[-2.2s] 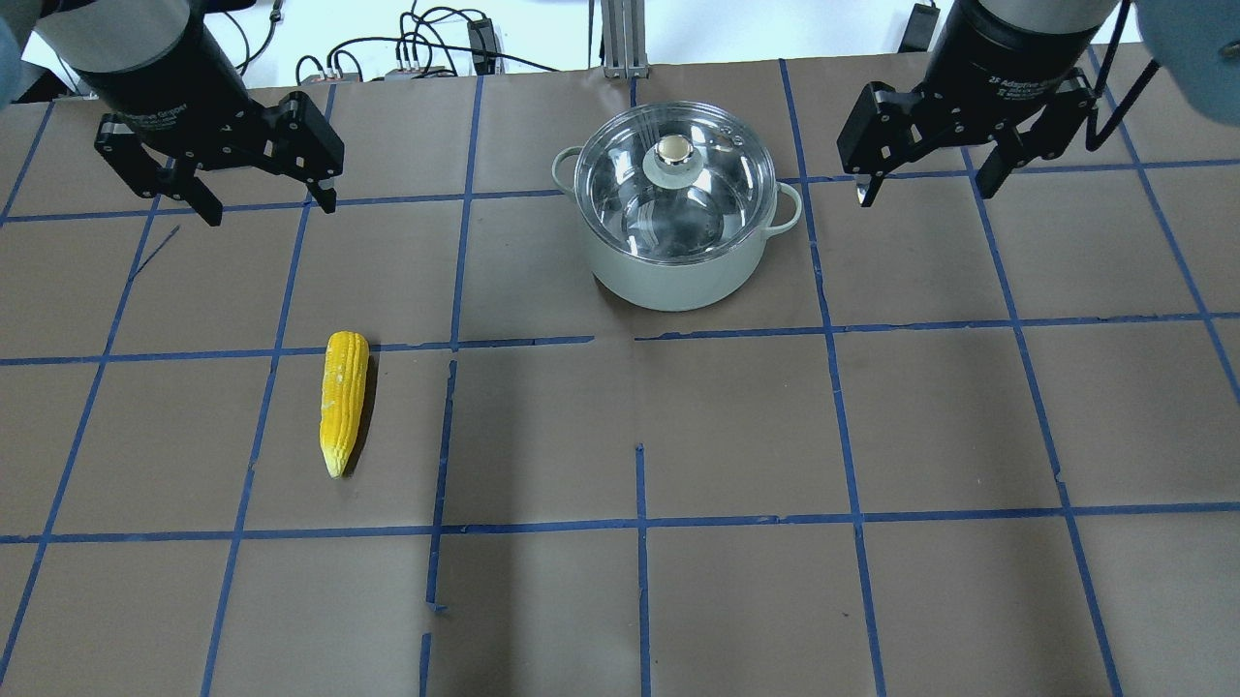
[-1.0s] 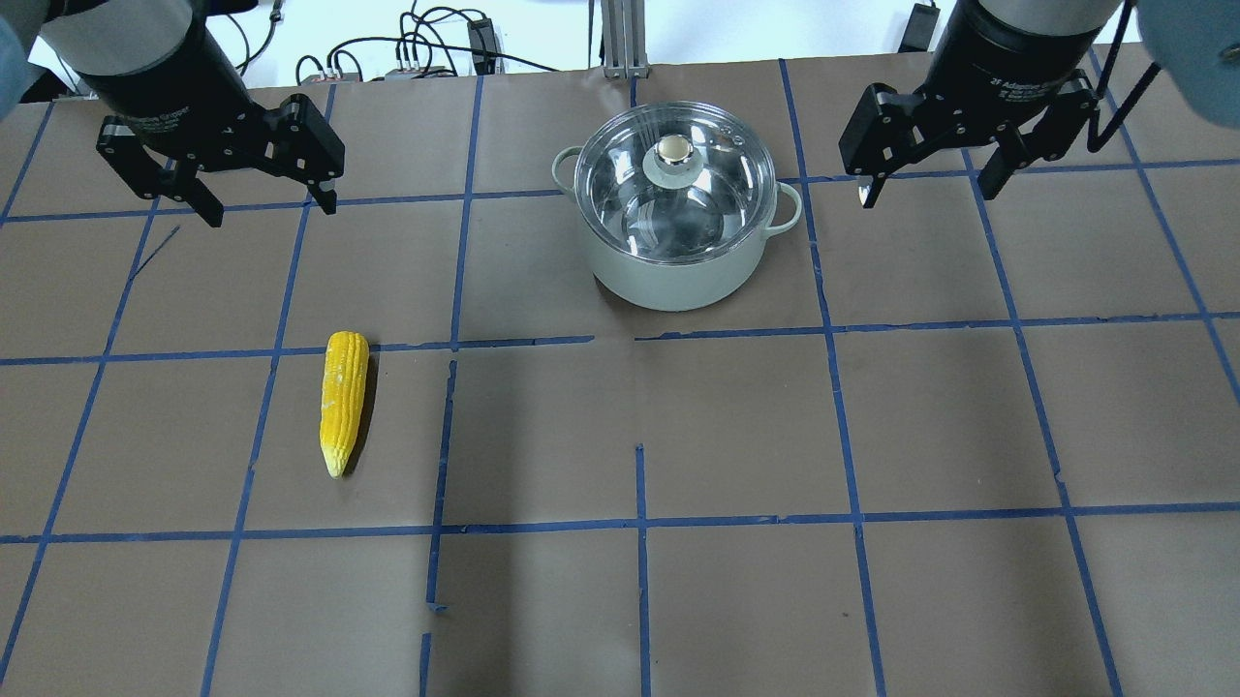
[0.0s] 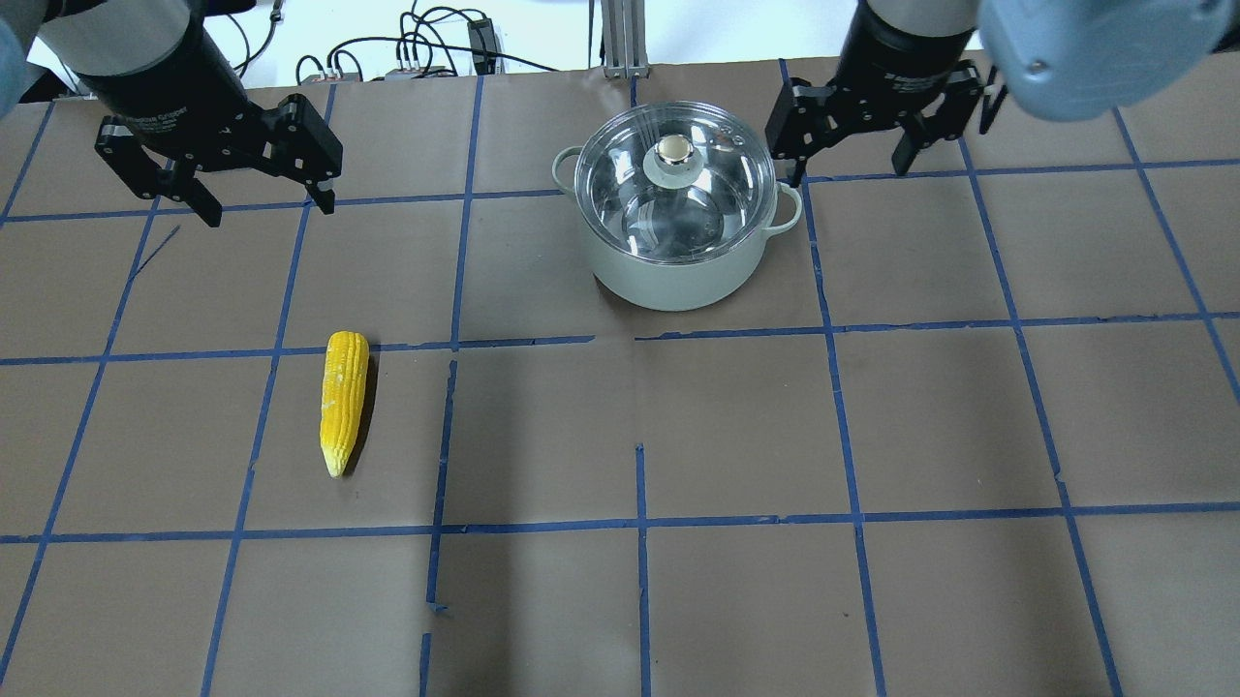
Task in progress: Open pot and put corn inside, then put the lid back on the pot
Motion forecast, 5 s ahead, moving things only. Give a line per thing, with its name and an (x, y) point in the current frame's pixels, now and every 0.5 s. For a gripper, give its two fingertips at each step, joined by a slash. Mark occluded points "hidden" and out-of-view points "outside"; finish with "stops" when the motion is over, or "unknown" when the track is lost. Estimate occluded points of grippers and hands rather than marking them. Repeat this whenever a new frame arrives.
glass pot lid: (676, 182) (676, 182) (676, 182) (676, 182) (676, 182) (678, 180) (680, 176) (772, 125) (884, 100) (935, 170) (951, 225)
robot's left gripper: (222, 217)/(326, 205) (220, 217)/(324, 205) (220, 218)/(324, 206) (220, 218)/(325, 206) (220, 218)/(325, 206) (221, 218)/(325, 206) (221, 218)/(325, 206) (219, 221)/(324, 209) (233, 262)/(333, 253) (279, 304)/(360, 301) (300, 360)/(370, 359)
robot's right gripper: (788, 179)/(884, 170) (655, 134)/(737, 121) (625, 139)/(699, 126) (633, 147)/(705, 135) (635, 151)/(704, 139) (645, 158)/(696, 149) (660, 149)/(698, 141) (709, 93)/(752, 83) (879, 50)/(928, 42) (904, 158)/(958, 151) (933, 195)/(988, 183)

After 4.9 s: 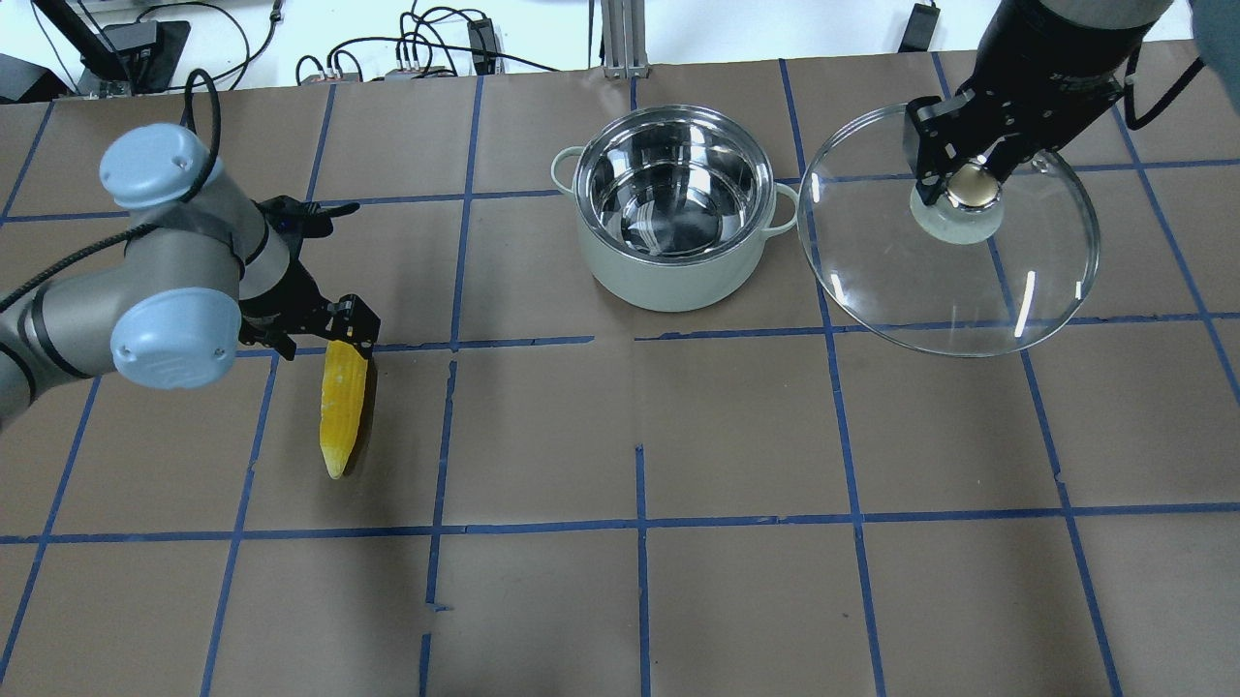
glass pot lid: (949, 228) (953, 214) (935, 221) (923, 225) (919, 226) (918, 227) (918, 228) (917, 229) (897, 225) (824, 210) (731, 190)
yellow corn cob: (343, 401) (343, 400) (343, 396) (377, 347) (460, 235) (563, 175) (635, 173) (665, 190) (676, 201) (656, 197) (655, 197)
robot's left gripper: (294, 350)/(365, 348) (315, 374)/(381, 373) (324, 384)/(366, 382) (353, 331)/(375, 329) (440, 213)/(460, 211) (570, 145)/(591, 144) (629, 148)/(649, 147) (616, 153)/(667, 149) (527, 125)/(602, 119) (394, 125)/(479, 123) (278, 188)/(376, 184)
robot's right gripper: (925, 197)/(980, 186) (925, 182)/(982, 169) (904, 188)/(959, 174) (892, 196)/(945, 183) (890, 194)/(943, 182) (890, 193)/(943, 182) (890, 195)/(942, 183) (889, 196)/(942, 185) (886, 194)/(939, 184) (800, 180)/(849, 171) (687, 157)/(730, 149)

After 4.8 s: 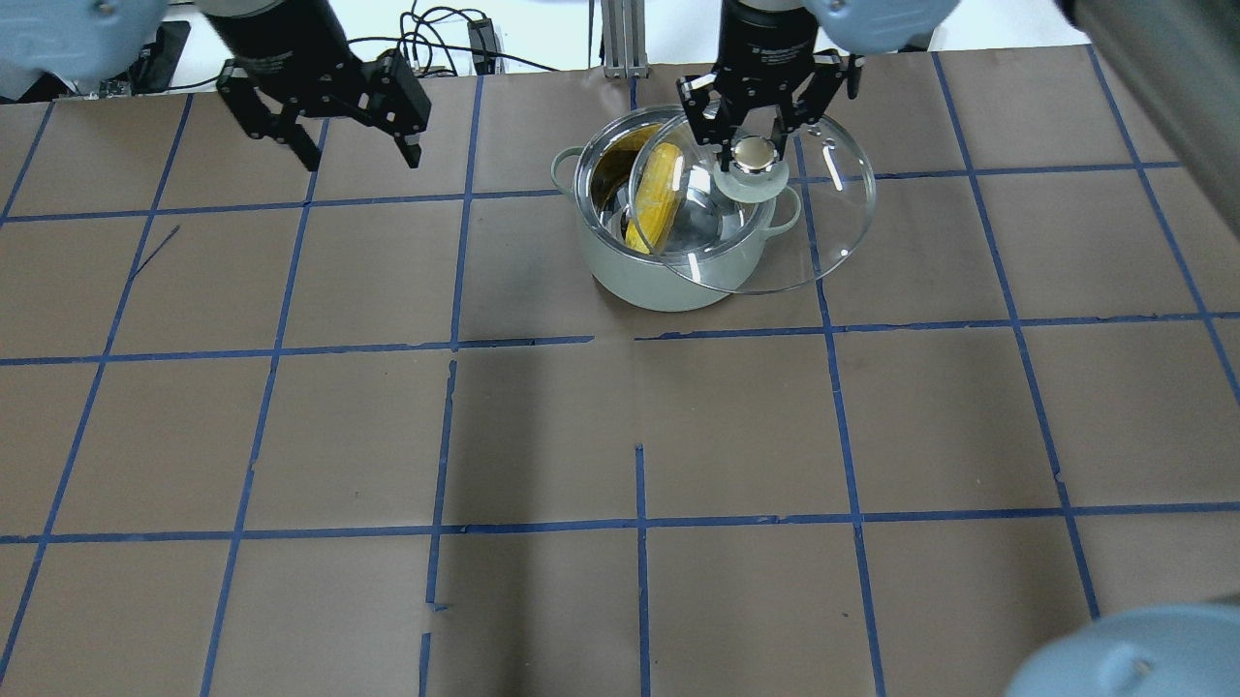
glass pot lid: (752, 197) (710, 182) (678, 168) (676, 167) (674, 172) (668, 176) stops
robot's left gripper: (325, 162)/(417, 158) (257, 196)/(359, 197) (263, 206)/(364, 209) (262, 210)/(363, 213) (259, 221)/(360, 224) (253, 221)/(354, 223) stops
robot's right gripper: (732, 167)/(778, 158) (668, 150)/(709, 142) (657, 138)/(695, 131) (656, 139)/(694, 132) (652, 146)/(690, 140) (648, 152)/(686, 145) (649, 152)/(687, 146) (650, 155)/(689, 148) (652, 159)/(690, 153) (648, 156)/(697, 148) (695, 105)/(774, 96)

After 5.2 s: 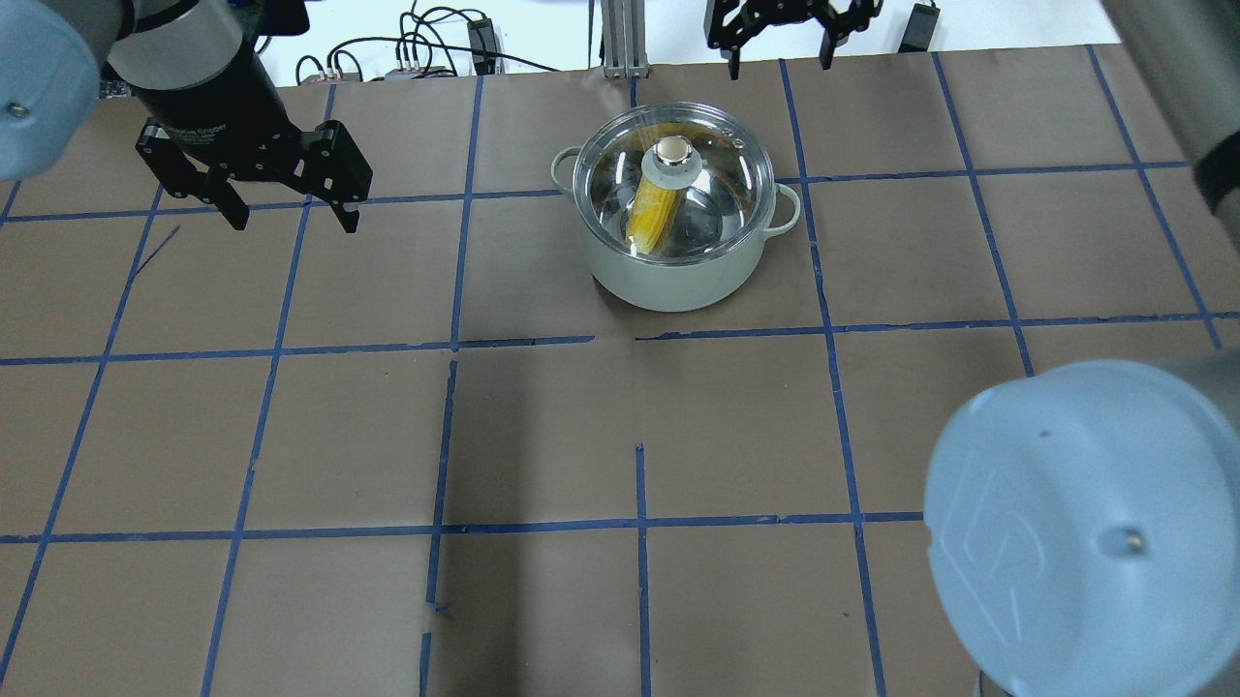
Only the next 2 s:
robot's right gripper: (740, 77)/(824, 69) (819, 129)/(920, 121) (829, 186)/(935, 179) (849, 187)/(956, 176) (849, 187)/(955, 176)

